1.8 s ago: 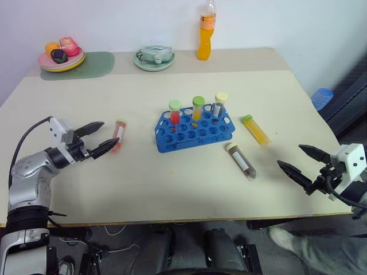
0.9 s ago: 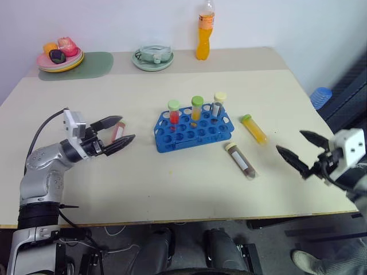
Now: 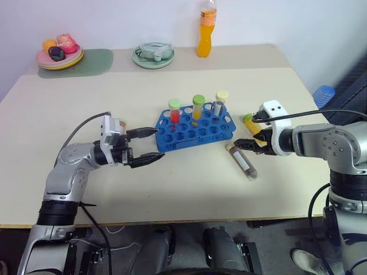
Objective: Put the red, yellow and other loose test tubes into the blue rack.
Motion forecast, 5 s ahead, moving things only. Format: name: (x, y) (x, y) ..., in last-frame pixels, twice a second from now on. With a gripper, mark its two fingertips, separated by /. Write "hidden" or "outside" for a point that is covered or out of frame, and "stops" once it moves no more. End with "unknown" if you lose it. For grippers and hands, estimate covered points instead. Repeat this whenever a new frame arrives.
brown test tube with cream cap: (241, 161) (237, 159) (222, 154) (219, 117) (220, 100) (220, 106) (222, 111) (224, 118) (224, 121) stops
left gripper: (158, 130)/(165, 154) (153, 134)/(161, 158) (150, 135)/(159, 158) (148, 132)/(157, 155) (145, 127)/(156, 148) (146, 122)/(157, 143) (148, 118)/(160, 138) (145, 113)/(159, 131) (139, 110)/(154, 124) (143, 115)/(157, 130) (155, 125)/(165, 144)
right gripper: (233, 143)/(255, 136) (224, 156)/(240, 150) (210, 154)/(219, 145) (211, 112)/(221, 106) (213, 91)/(226, 89) (214, 98)/(227, 97) (216, 103)/(229, 103) (208, 110)/(231, 108) (217, 119)/(244, 110) (234, 121)/(257, 111) (247, 119)/(266, 112)

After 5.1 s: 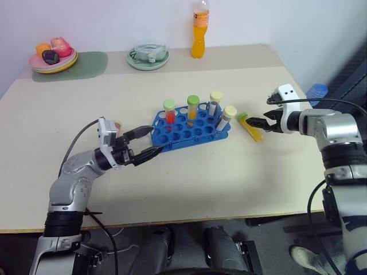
yellow test tube with green cap: (251, 127) (249, 127) (249, 126) (260, 139) (271, 152) (279, 159) (271, 156) (219, 145) (187, 113) (194, 117) (196, 118)
left gripper: (154, 127)/(165, 146) (154, 137)/(162, 159) (159, 145)/(165, 170) (163, 143)/(168, 167) (166, 141)/(172, 165) (169, 139)/(174, 164) (168, 138)/(174, 162) (162, 132)/(169, 155) (152, 130)/(160, 152) (147, 132)/(157, 152) (147, 132)/(157, 153)
right gripper: (245, 120)/(263, 114) (237, 128)/(252, 120) (240, 127)/(251, 120) (251, 141)/(261, 130) (262, 156)/(271, 140) (270, 162)/(277, 146) (261, 159)/(267, 149) (210, 149)/(220, 136) (177, 111)/(190, 106) (186, 113)/(199, 109) (188, 115)/(200, 111)

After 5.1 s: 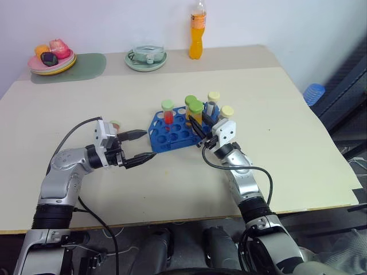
yellow test tube with green cap: (196, 119) (196, 121) (194, 125) (197, 125) (198, 125) (199, 125) (198, 125) (197, 125) (202, 126) stops
red test tube with pale green cap: (112, 136) (112, 136) (112, 136) (112, 136) (113, 136) (113, 136) (115, 134) (121, 127) (146, 119) (170, 124) (176, 123)
left gripper: (147, 132)/(157, 153) (149, 132)/(159, 154) (150, 129)/(159, 151) (134, 109)/(150, 119) (112, 108)/(132, 110) (105, 119)/(127, 122) (110, 123)/(129, 126) (125, 118)/(129, 120) (147, 108)/(156, 114) (172, 112)/(180, 121) (178, 111)/(186, 119)
right gripper: (188, 115)/(201, 111) (188, 119)/(201, 116) (179, 128)/(200, 112) (191, 131)/(213, 111) (209, 141)/(226, 118) (209, 123)/(226, 98) (210, 119)/(228, 94) (211, 120)/(230, 96) (215, 123)/(234, 99) (224, 134)/(244, 112) (232, 153)/(253, 133)

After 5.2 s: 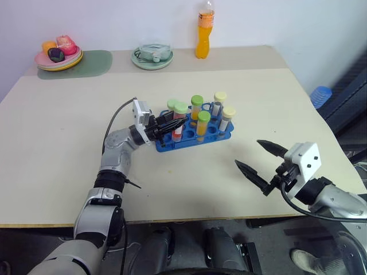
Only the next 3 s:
red test tube with pale green cap: (178, 122) (180, 120) (180, 119) (179, 121) (178, 126) (177, 130) (177, 130)
left gripper: (179, 110)/(188, 119) (182, 108)/(190, 116) (181, 108)/(189, 116) (180, 109)/(188, 119) (180, 111)/(189, 125) (176, 112)/(187, 130) (144, 125)/(158, 139)
right gripper: (235, 160)/(256, 140) (235, 167)/(257, 149) (235, 169)/(257, 151) (235, 170)/(256, 152) (235, 170)/(256, 152) (236, 167)/(258, 149) (248, 157)/(271, 142)

